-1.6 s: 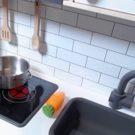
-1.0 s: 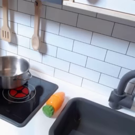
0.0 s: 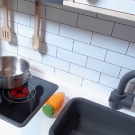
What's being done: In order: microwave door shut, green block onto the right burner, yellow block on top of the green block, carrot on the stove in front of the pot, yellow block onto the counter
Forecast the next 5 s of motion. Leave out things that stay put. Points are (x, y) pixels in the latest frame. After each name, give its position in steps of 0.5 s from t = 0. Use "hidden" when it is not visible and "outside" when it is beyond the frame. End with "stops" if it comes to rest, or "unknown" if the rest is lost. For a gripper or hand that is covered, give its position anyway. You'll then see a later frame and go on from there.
green block: hidden hidden hidden hidden hidden hidden (0, 99) (7, 100) (15, 102) (18, 103) (19, 104)
gripper: outside outside outside outside outside outside outside (8, 96) (16, 99) (21, 101) (19, 102)

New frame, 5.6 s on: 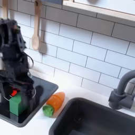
gripper: (17, 94) (7, 81) outside outside outside outside outside outside outside outside outside

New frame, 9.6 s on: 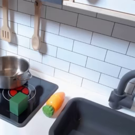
yellow block: hidden hidden hidden hidden hidden (4, 84) (8, 86) (13, 88) (14, 89) (14, 90) (15, 91)
gripper: outside outside outside outside outside (4, 82) (10, 84) (15, 86) (15, 88) (15, 89) (15, 90)

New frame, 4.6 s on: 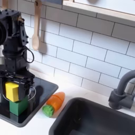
gripper: (15, 89) (15, 91) (17, 92) (16, 92) (16, 93) (16, 93) (18, 85) (16, 78) (18, 73) (17, 72) (21, 79)

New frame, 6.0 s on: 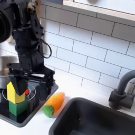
toy carrot: (54, 104) (54, 104) (54, 104) (54, 104) (54, 104) (54, 104) (54, 104) (54, 104) (55, 104) (57, 103) (58, 103)
gripper: (34, 90) (40, 99) (42, 102) (44, 102) (47, 103) (51, 105) (51, 106) (53, 105) (57, 106) (58, 104) (58, 100)

